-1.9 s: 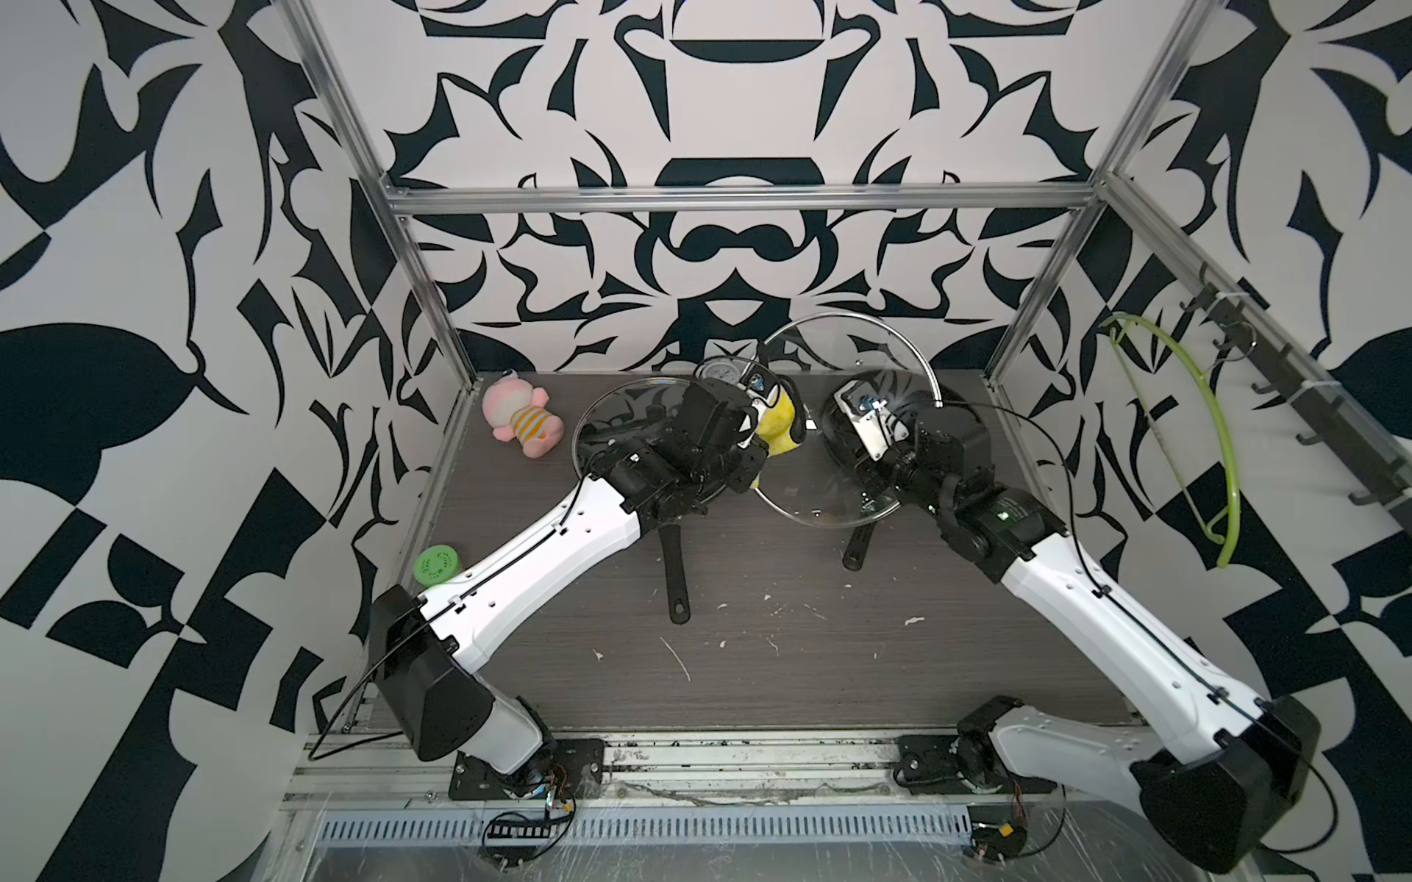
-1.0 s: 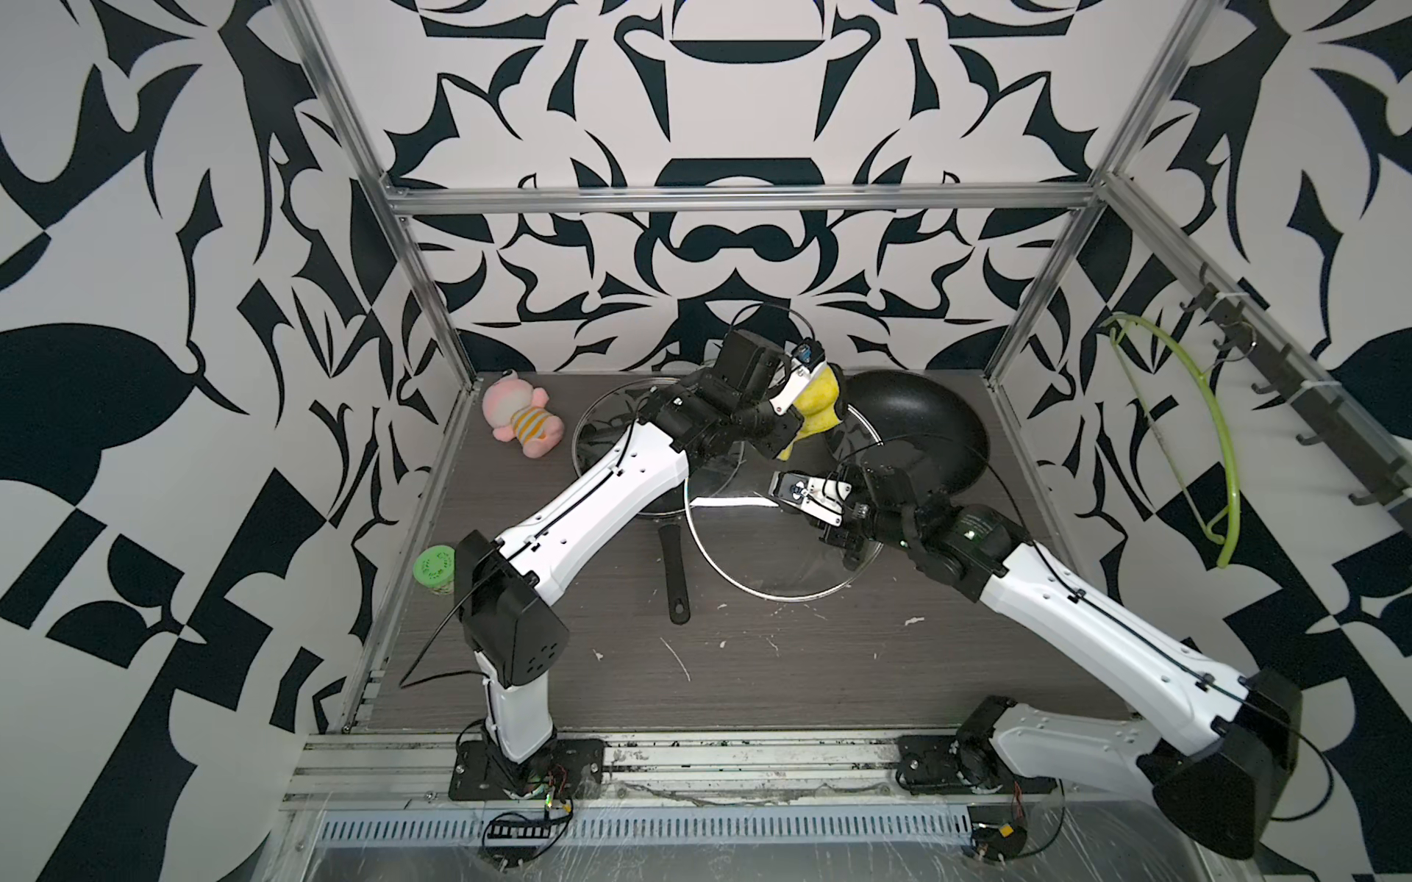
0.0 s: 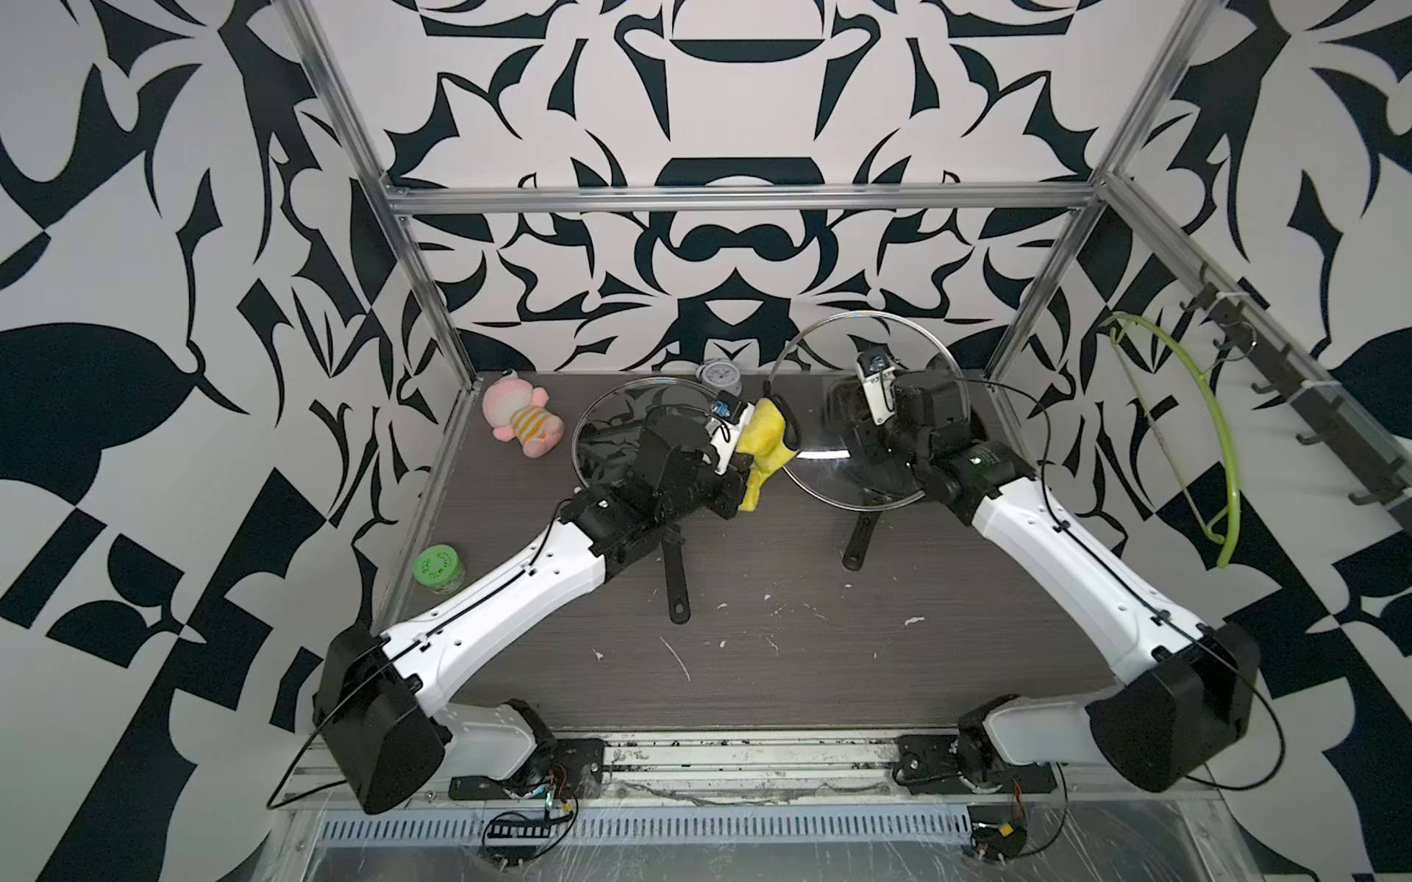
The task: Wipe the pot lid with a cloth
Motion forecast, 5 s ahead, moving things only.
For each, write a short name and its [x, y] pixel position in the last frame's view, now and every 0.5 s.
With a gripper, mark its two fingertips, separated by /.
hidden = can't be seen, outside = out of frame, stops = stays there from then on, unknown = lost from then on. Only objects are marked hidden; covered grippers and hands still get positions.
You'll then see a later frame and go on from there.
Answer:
yellow cloth: [766, 448] [783, 523] [781, 551] stops
glass pot lid: [869, 410] [907, 404] [903, 420] [901, 424] stops
left gripper: [752, 452]/[759, 461] [779, 525]/[783, 536] [787, 537]/[778, 557] [794, 523]/[777, 557] [783, 517]/[763, 556] [770, 515]/[750, 554] [738, 490]/[729, 523] [692, 451]/[700, 471] [654, 420]/[677, 430] [648, 425]/[677, 429] [646, 431]/[672, 433]
right gripper: [865, 415]/[878, 410] [905, 406]/[918, 404] [902, 418]/[916, 415] [900, 418]/[913, 417] [901, 417]/[914, 417] [900, 418]/[917, 418] [890, 423]/[910, 420] [877, 431]/[896, 422] [855, 445]/[873, 439] [803, 482]/[823, 509] [801, 481]/[823, 509]

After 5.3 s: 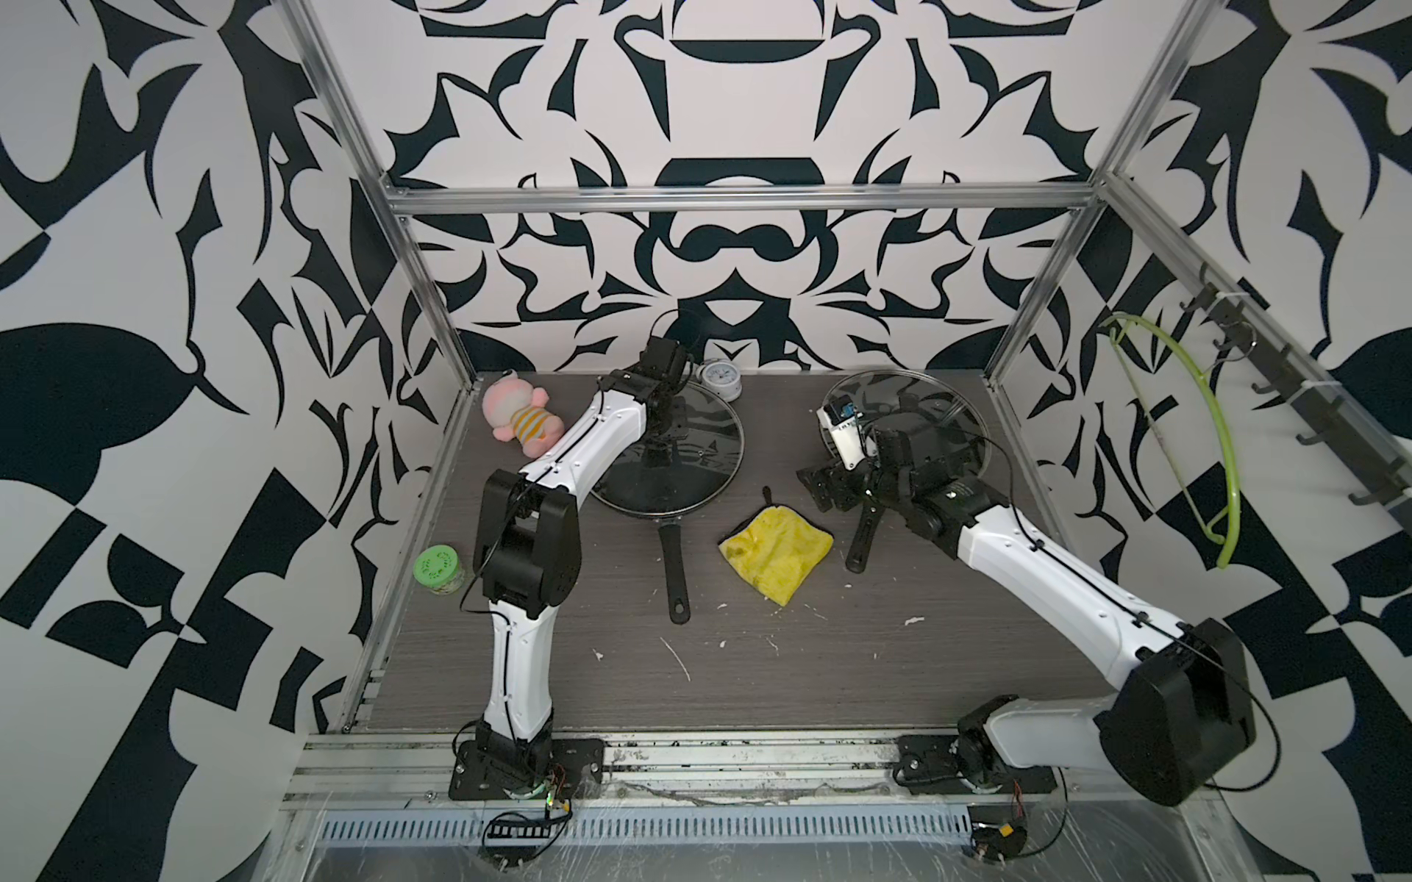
yellow cloth: [777, 553] [777, 553] [777, 553] [777, 553] [777, 553] [775, 553] [771, 549] [766, 533] [757, 475] [748, 463] [750, 448]
glass pot lid: [657, 445] [657, 445] [657, 445] [656, 446] [644, 435] [635, 418] [637, 405] [665, 393] [727, 392] [746, 386] [748, 392]
left gripper: [646, 432]/[671, 434] [649, 432]/[664, 434] [649, 434]/[663, 434] [646, 434]/[659, 435] [630, 418]/[633, 426] [612, 400]/[611, 414] [605, 390]/[605, 405] [633, 383]/[633, 397] [698, 383]/[696, 396] [719, 379]/[717, 392] [724, 384]/[721, 397]
right gripper: [801, 481]/[823, 509] [801, 481]/[823, 509] [801, 479]/[823, 508] [793, 483]/[817, 514] [763, 519]/[786, 548] [748, 546]/[769, 573] [755, 551]/[767, 570] [767, 533]/[773, 545] [758, 475]/[760, 486] [744, 461]/[744, 472] [748, 450]/[748, 461]

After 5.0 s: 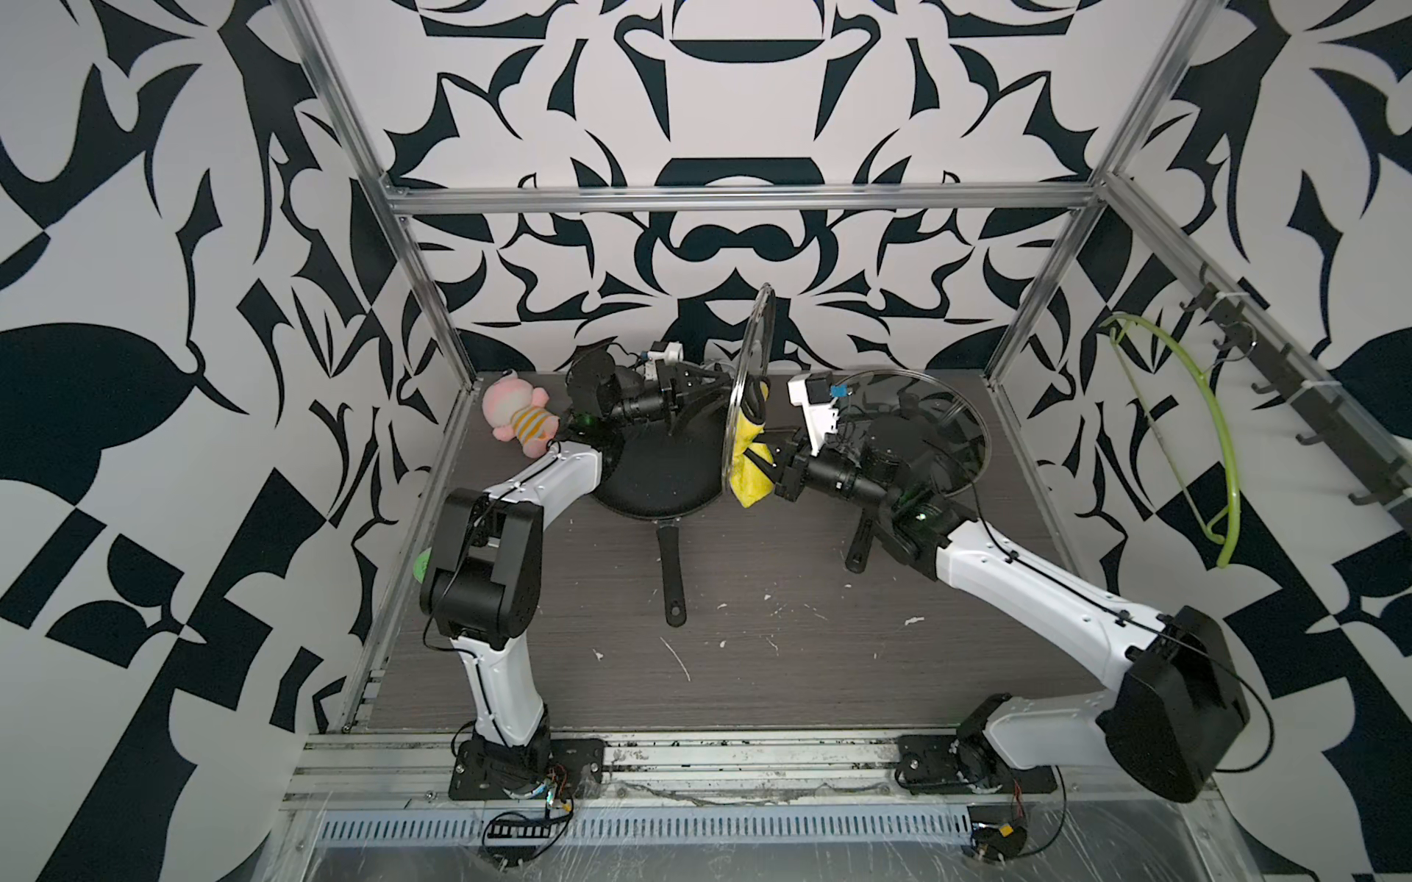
yellow cloth: [750, 448] [757, 363] [765, 358] [766, 404] [752, 443] [744, 404] [749, 331] [758, 357] [750, 425] [744, 414] [749, 343]
right gripper: [748, 450]/[748, 461] [759, 367]/[757, 378] [762, 362]/[761, 373] [760, 405]/[760, 416] [747, 444]/[747, 455] [741, 404]/[741, 415] [747, 333]/[747, 344] [753, 359]/[753, 370] [745, 424]/[745, 435] [742, 412]/[742, 423] [745, 344]/[745, 355]

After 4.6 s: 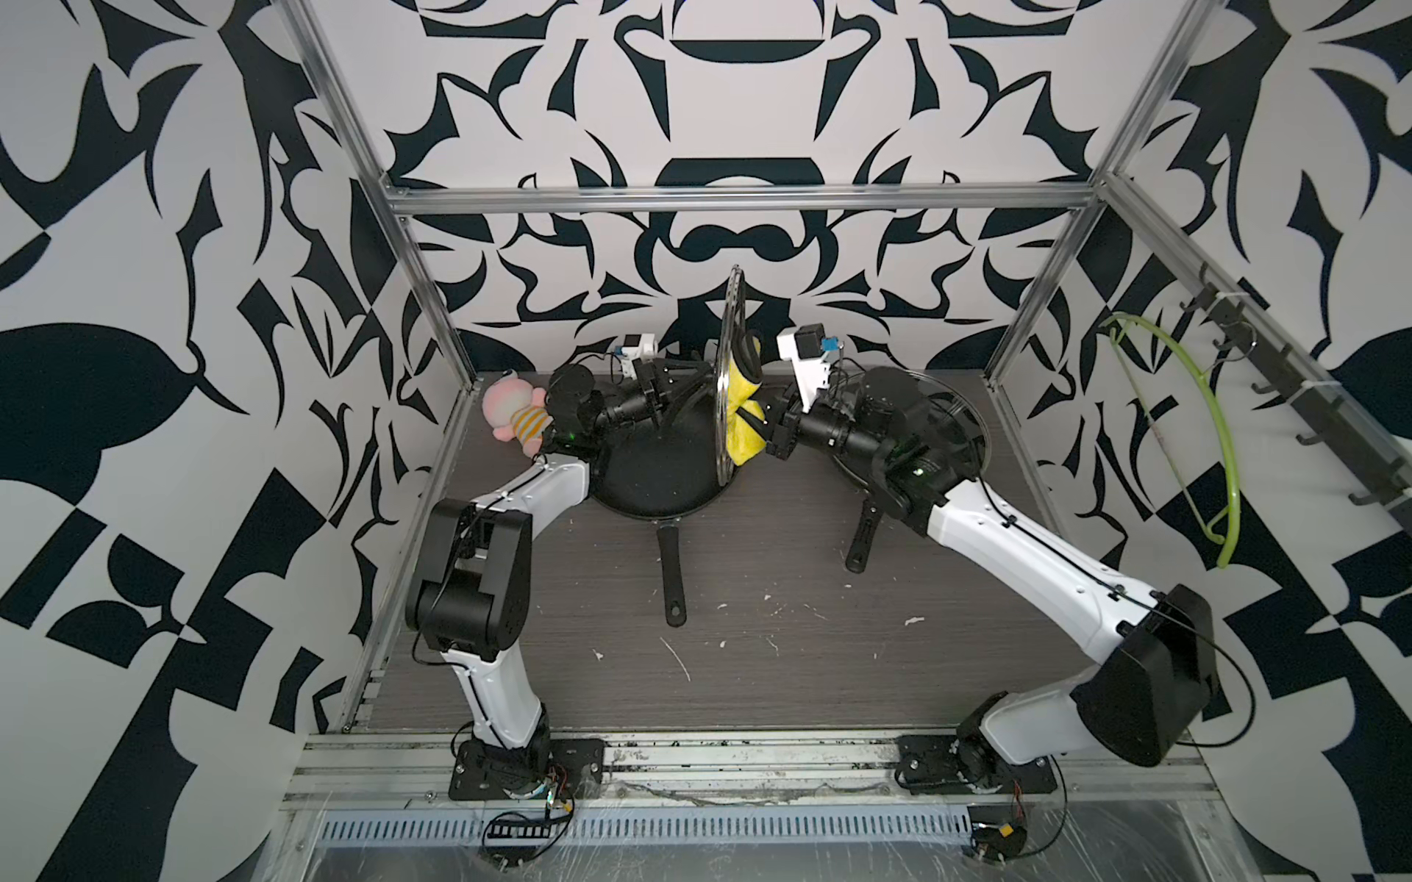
yellow cloth: [744, 408] [750, 326] [753, 369] [744, 430] [737, 421] [744, 329] [752, 355] [789, 386] [762, 418] [730, 423] [759, 381]
glass pot lid: [730, 375] [728, 377] [728, 374] [728, 372] [726, 370] [724, 375] [726, 381] [713, 380] [705, 391] [719, 404] [721, 401]
left gripper: [699, 373]/[699, 386] [699, 375]/[699, 388] [699, 372]/[699, 385] [697, 370]/[697, 384] [697, 370]/[697, 384] [695, 373]/[695, 386] [697, 379]/[697, 392] [683, 377]/[686, 391] [679, 395]/[686, 406] [695, 415]/[704, 423] [697, 410]/[710, 415]
right gripper: [741, 406]/[741, 417] [746, 329]/[746, 340] [746, 372]/[746, 383] [738, 430]/[738, 441] [733, 419]/[733, 430] [739, 329]/[739, 340] [744, 357]/[744, 368] [786, 385]/[784, 396] [761, 419]/[759, 430] [737, 425]/[733, 437] [768, 386]/[763, 397]

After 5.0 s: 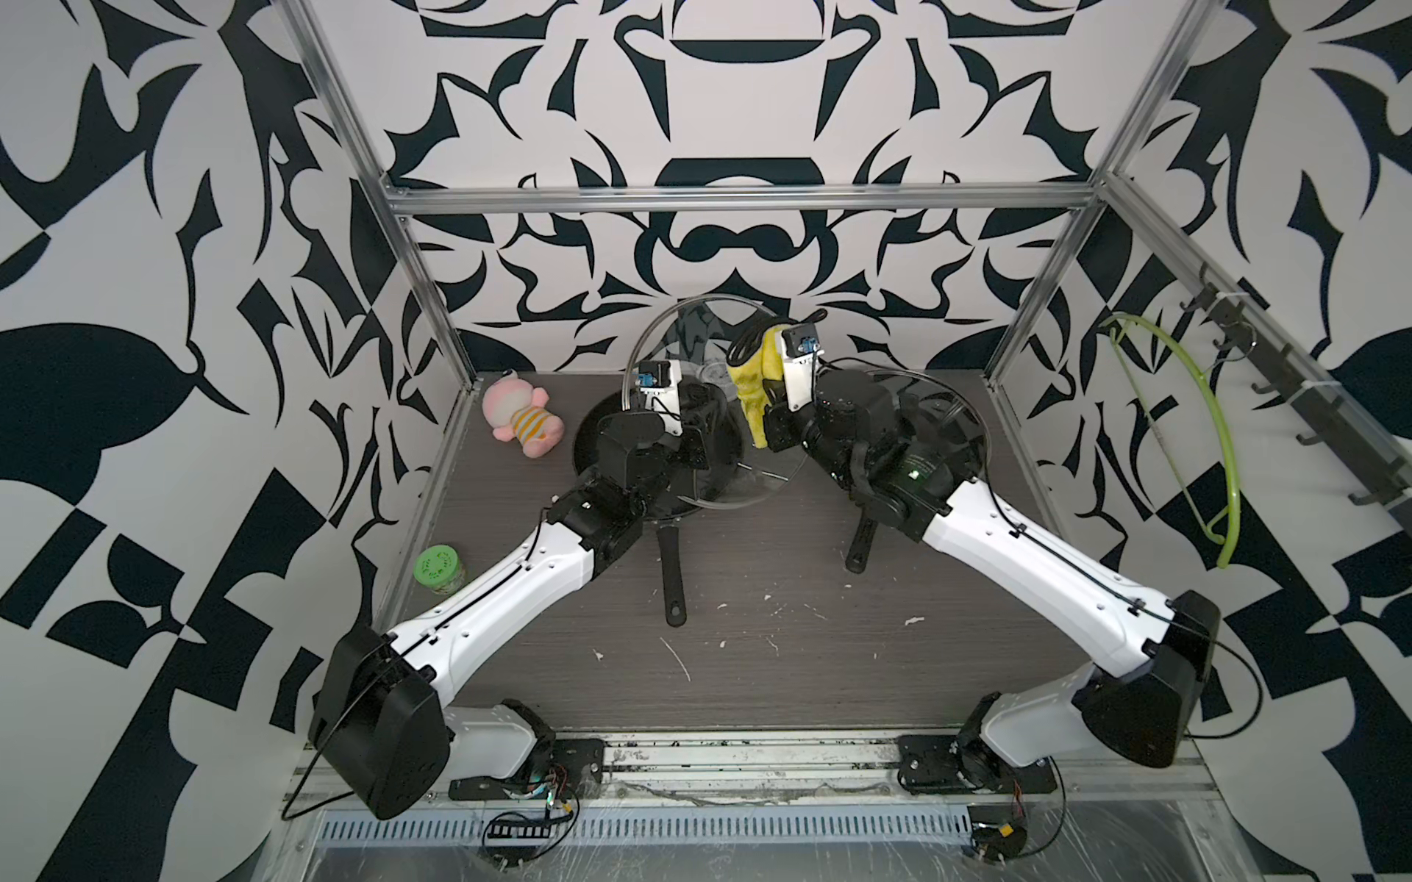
yellow cloth: [759, 381] [713, 355] [680, 379] [712, 370] [785, 382] [783, 428] [775, 431] [789, 386] [759, 346] [724, 362] [814, 362]
glass pot lid: [721, 401] [744, 430] [766, 447] [770, 436] [766, 411] [774, 390] [768, 358] [777, 370] [810, 419] [810, 419] [803, 399]
left gripper: [697, 410]/[710, 415] [721, 434]/[730, 445] [744, 453]/[747, 466] [748, 442]/[752, 456] [742, 422]/[751, 431] [747, 404]/[759, 408] [742, 384]/[753, 378] [756, 389]/[767, 394] [788, 434]/[792, 448] [788, 434]/[790, 448] [779, 415]/[785, 426]
right gripper: [768, 386]/[763, 397] [730, 362]/[724, 370] [699, 382]/[692, 391] [732, 375]/[725, 384] [803, 389]/[796, 398] [800, 432]/[793, 441] [789, 428]/[782, 436] [806, 391]/[800, 400] [779, 364]/[772, 373] [746, 373]/[739, 381] [836, 373]/[830, 381]

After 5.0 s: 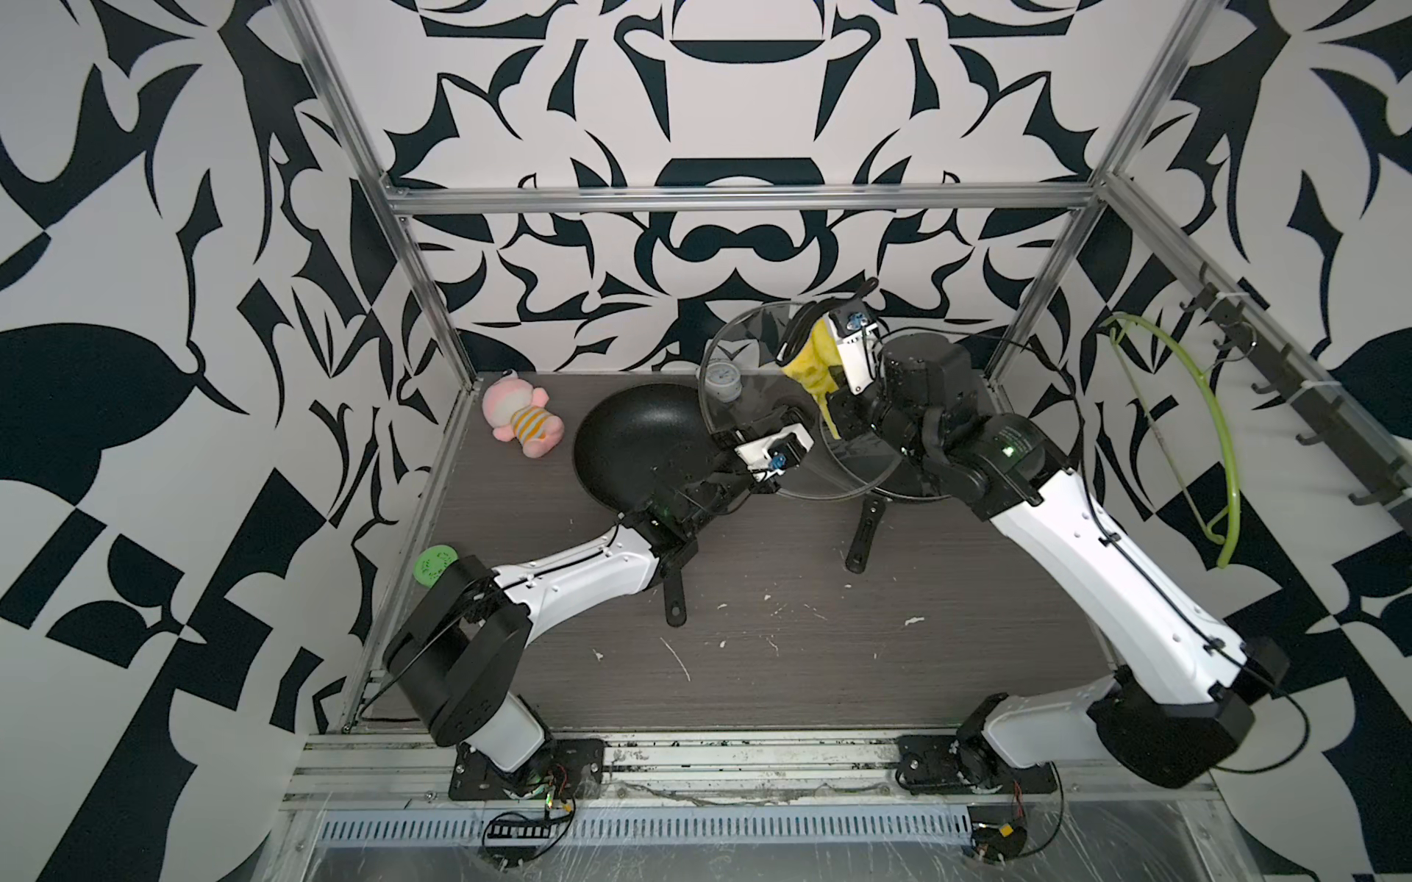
yellow cloth: [814, 362] [797, 430] [797, 414] [781, 374] [781, 366] [799, 392] [783, 443] [759, 501] [738, 548] stops
glass pot lid: [803, 399] [768, 381] [766, 377] [781, 392] [781, 404] [763, 404] [716, 408] [661, 414] [621, 417] [639, 410] [655, 417]
left gripper: [779, 415]/[785, 426] [744, 399]/[755, 401] [744, 393]/[755, 397] [759, 407]/[768, 416] [760, 417]/[769, 426] [744, 413]/[755, 420] [699, 415]/[710, 420] [645, 418]/[658, 422] [605, 418]/[619, 421] [622, 407]/[635, 411] [640, 410]/[653, 415]
right gripper: [836, 373]/[830, 381] [816, 434]/[810, 443] [816, 422]/[810, 431] [802, 384]/[795, 392] [802, 376]/[796, 384] [819, 399]/[813, 408] [797, 447]/[795, 457] [765, 501]/[769, 513] [739, 544]/[751, 561] [739, 540]/[764, 574] [748, 531]/[774, 569]

